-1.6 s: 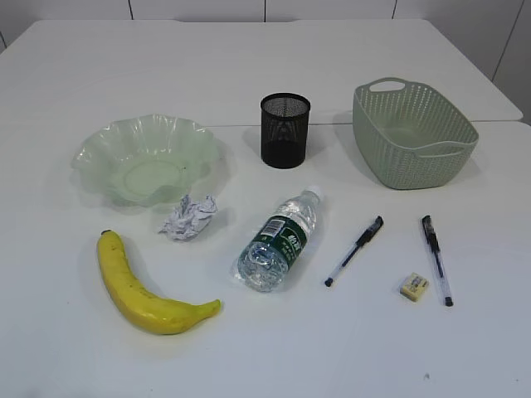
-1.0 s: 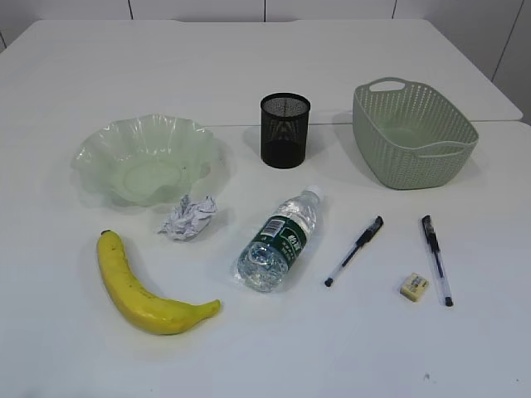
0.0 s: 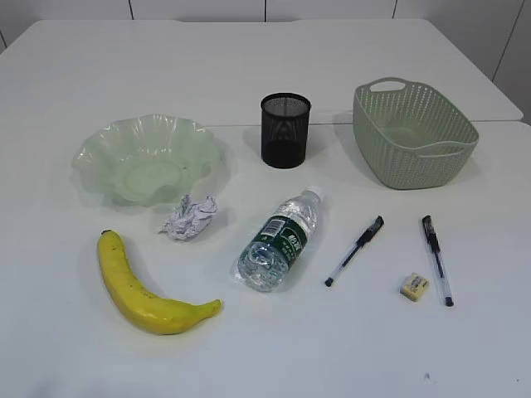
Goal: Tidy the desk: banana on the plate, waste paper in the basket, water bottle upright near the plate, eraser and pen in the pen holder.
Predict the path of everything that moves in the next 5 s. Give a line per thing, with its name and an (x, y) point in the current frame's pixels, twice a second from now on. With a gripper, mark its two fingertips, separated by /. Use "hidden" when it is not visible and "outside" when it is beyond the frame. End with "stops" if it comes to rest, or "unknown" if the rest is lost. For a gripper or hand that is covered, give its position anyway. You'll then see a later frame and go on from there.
robot's left gripper: outside outside outside outside outside outside outside outside outside/(2, 154) (25, 173)/(77, 172) (59, 191)/(109, 196)
robot's right gripper: outside outside outside outside outside outside outside outside outside outside (528, 197)/outside

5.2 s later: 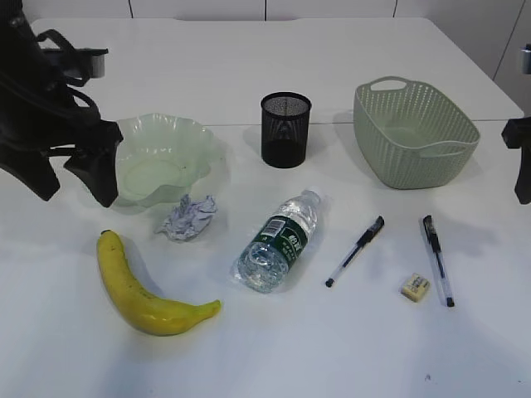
yellow banana: (143, 298) (143, 298) (143, 298) (143, 298) (143, 298) (143, 298) (143, 298) (143, 298) (143, 298) (143, 298) (131, 301)
robot's left gripper: (56, 194)/(107, 198) (69, 218)/(124, 211) (78, 223)/(131, 216) (73, 247)/(126, 239) (80, 261)/(133, 252) (90, 263)/(141, 254) (91, 261)/(142, 252) (92, 268)/(142, 259) (93, 276)/(142, 268) (97, 278)/(140, 271) (103, 283)/(131, 279)

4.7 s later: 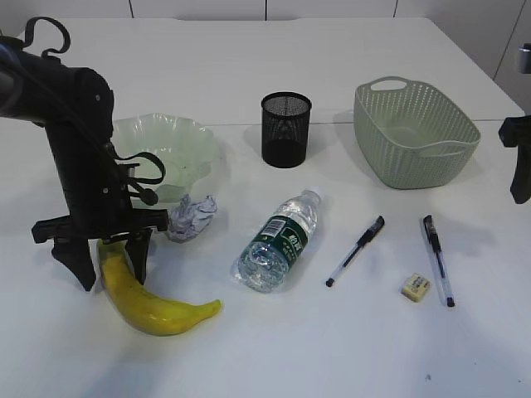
yellow banana: (143, 298) (124, 303) (105, 307) (89, 303) (85, 270) (108, 178) (128, 112) (126, 112) (130, 116) (133, 131) (128, 139)
robot's left gripper: (96, 284)/(139, 278) (103, 281)/(125, 279) (94, 276)/(113, 278) (90, 271)/(109, 274) (82, 241)/(102, 244) (99, 140)/(120, 142) (117, 66)/(137, 68) (113, 75)/(132, 77) (113, 83)/(131, 83) (129, 105)/(147, 104) (110, 110)/(128, 109)

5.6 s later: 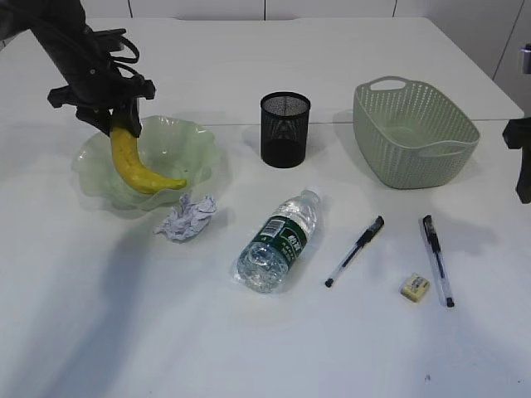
yellow banana: (134, 158) (133, 158) (149, 160) (151, 161) (151, 161) (151, 161) (151, 161) (151, 161) (151, 161) (151, 161) hidden
robot's left gripper: (118, 130)/(135, 129) (116, 131)/(134, 129) (114, 130)/(135, 129) (120, 120)/(141, 118) (149, 64)/(170, 60) (159, 42)/(180, 38) (139, 4)/outside (130, 40)/(157, 41) (145, 102)/(175, 110) (144, 153)/(173, 162) (158, 198)/(184, 209)

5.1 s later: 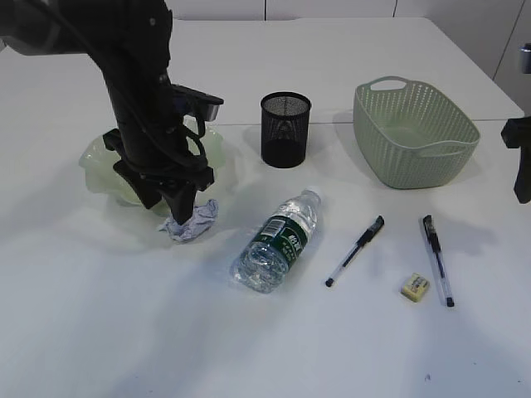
crumpled white paper: (190, 220) (190, 220) (190, 220) (190, 220) (188, 221) (185, 223) (184, 225) (184, 225) (185, 226) (186, 226) (217, 203)
robot's left gripper: (157, 201)/(183, 213) (158, 216)/(184, 228) (169, 208)/(193, 219) (179, 216)/(203, 227) (186, 207)/(209, 218) (181, 215)/(203, 227) (180, 220)/(203, 232) (183, 223)/(200, 232) (187, 231)/(196, 237) (189, 236)/(192, 237) (218, 217)/(221, 218)

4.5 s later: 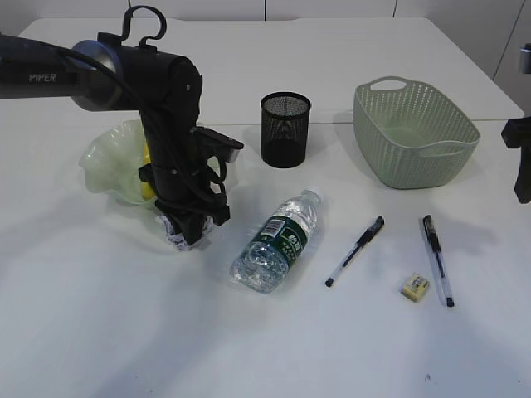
crumpled white paper: (185, 227) (216, 204) (247, 182) (290, 115) (316, 55) (333, 1) (324, 2) (323, 2) (321, 2) (318, 2) (316, 1)
robot's left gripper: (189, 236)/(192, 237) (217, 218)/(219, 219) (252, 185)/(254, 186) (295, 119)/(298, 119) (328, 52)/(331, 51) outside outside outside outside stops
robot's right gripper: (527, 196)/outside (527, 196)/outside (527, 196)/outside (527, 196)/outside (524, 196)/outside (502, 194)/outside (459, 183)/(493, 190) (432, 164)/(461, 171) (400, 129)/(426, 140) (370, 64)/(390, 85) (367, 7)/(382, 37)

